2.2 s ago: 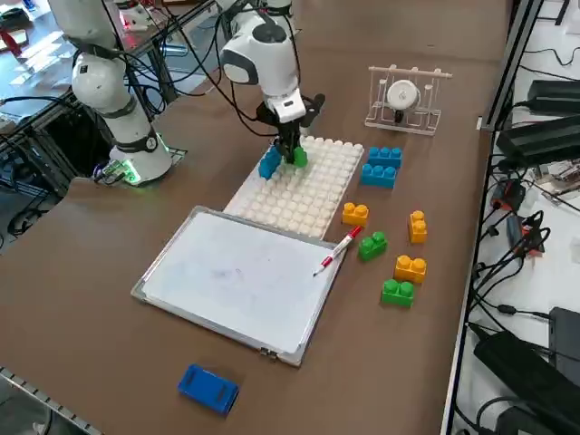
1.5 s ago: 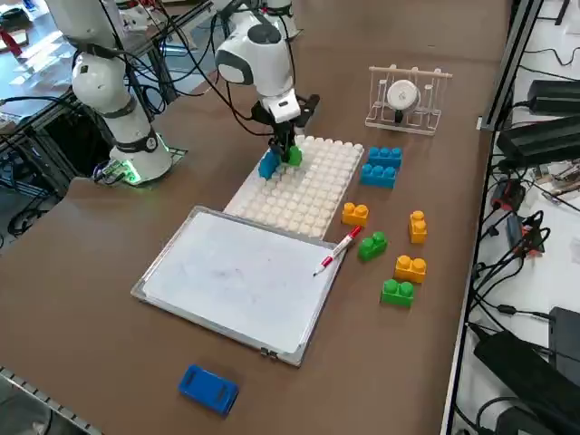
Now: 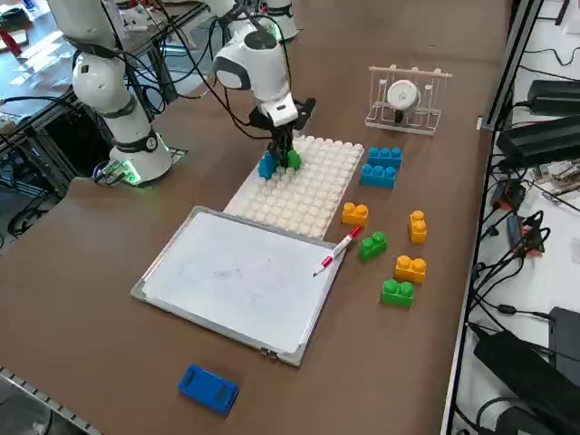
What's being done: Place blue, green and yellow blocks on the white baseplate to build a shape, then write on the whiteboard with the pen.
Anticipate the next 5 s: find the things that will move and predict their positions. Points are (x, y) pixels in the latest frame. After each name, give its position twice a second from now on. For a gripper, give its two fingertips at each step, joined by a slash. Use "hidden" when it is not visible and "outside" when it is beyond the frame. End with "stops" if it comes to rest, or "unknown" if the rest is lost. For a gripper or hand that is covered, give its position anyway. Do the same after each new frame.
gripper: (285, 165)/(290, 156) (286, 165)/(290, 156) (285, 166)/(290, 156) (283, 172)/(290, 155) (288, 168)/(296, 148) (312, 154)/(321, 132) (343, 169)/(351, 148) (365, 181)/(371, 161) (375, 180)/(381, 159) (374, 185)/(378, 173) (378, 180)/(380, 171)

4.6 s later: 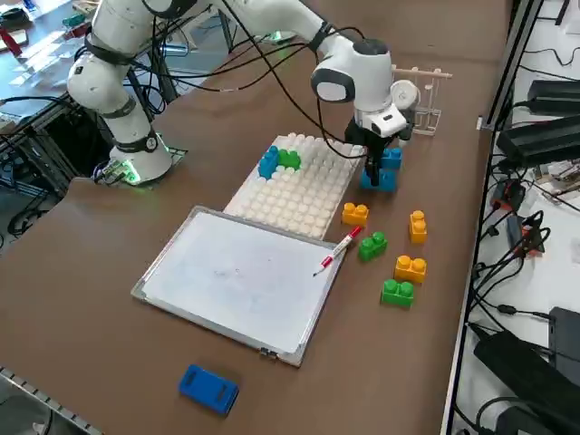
blue block: (378, 179) (381, 171) (366, 164) (349, 159) (326, 162) (314, 163) (305, 164) (297, 165) stops
gripper: (375, 184)/(378, 175) (377, 177)/(379, 168) (368, 163)/(365, 154) (350, 166)/(343, 158) (329, 166)/(319, 160) (317, 162)/(306, 159) (306, 165)/(295, 162) stops

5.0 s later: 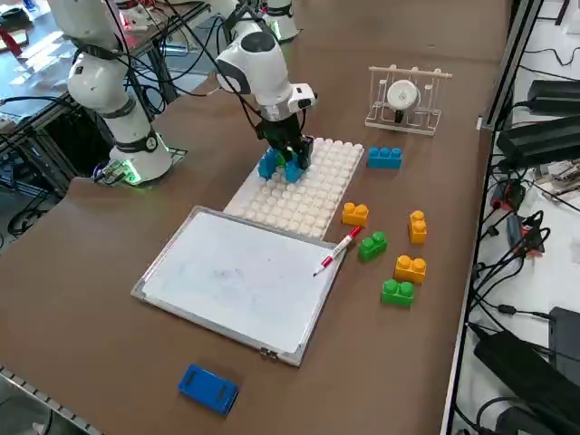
gripper: (303, 168)/(292, 165) (303, 171)/(292, 168) (304, 172)/(293, 170) (304, 172)/(293, 171) (305, 173)/(293, 171) (314, 174)/(290, 170) (320, 157)/(293, 154) (331, 145)/(305, 139) (353, 173)/(329, 162) (369, 198)/(357, 178) (366, 215)/(366, 191)

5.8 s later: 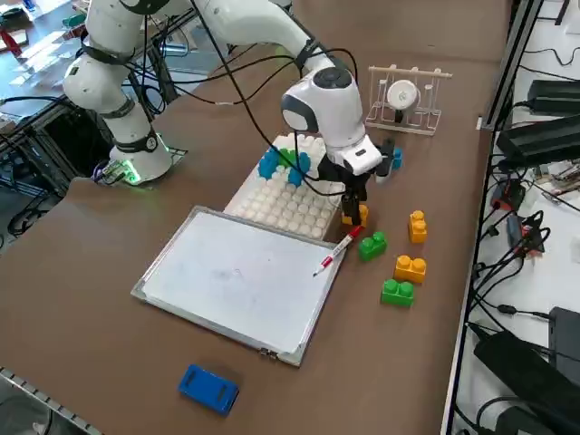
yellow block: (355, 215) (355, 215) (357, 213) (362, 206) (351, 190) (333, 169) (325, 172) (316, 174) (311, 176) stops
gripper: (356, 223)/(363, 200) (352, 223)/(360, 201) (351, 223)/(355, 212) (356, 219)/(360, 208) (355, 188)/(359, 177) (331, 178)/(334, 167) (312, 181)/(316, 171) (307, 183)/(312, 172) stops

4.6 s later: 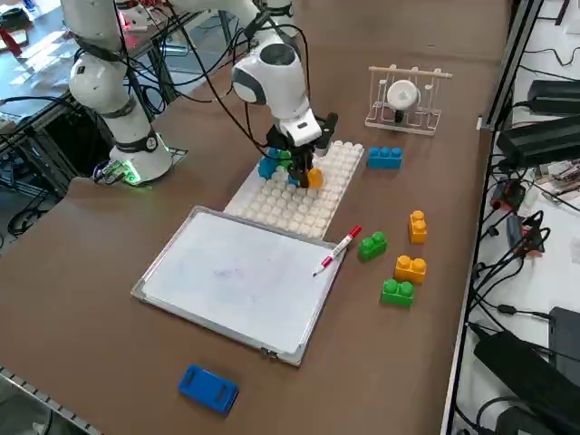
gripper: (306, 186)/(310, 176) (306, 186)/(310, 176) (306, 186)/(310, 176) (307, 187)/(311, 177) (307, 187)/(312, 177) (308, 192)/(315, 178) (314, 196)/(323, 175) (316, 195)/(325, 174) (323, 186)/(332, 164) (352, 150)/(362, 127) (384, 142)/(394, 121)

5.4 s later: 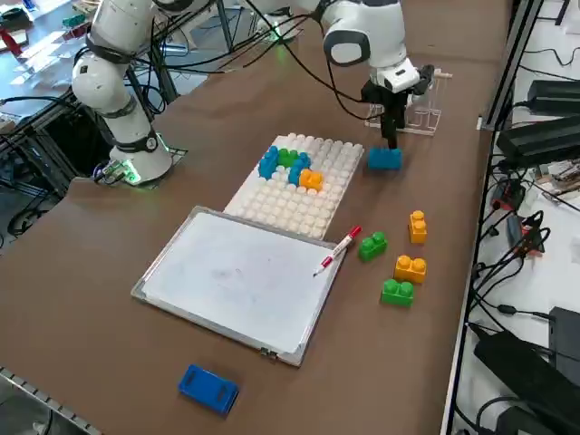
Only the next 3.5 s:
blue block: (384, 158) (384, 158) (384, 158) (384, 158) (385, 158) (388, 155) (391, 147) (393, 140)
gripper: (393, 148)/(402, 128) (390, 159)/(398, 140) (387, 162)/(395, 144) (382, 166)/(390, 151) (381, 167)/(386, 157) (385, 163)/(389, 155) (392, 156)/(393, 148) (396, 148)/(388, 141)

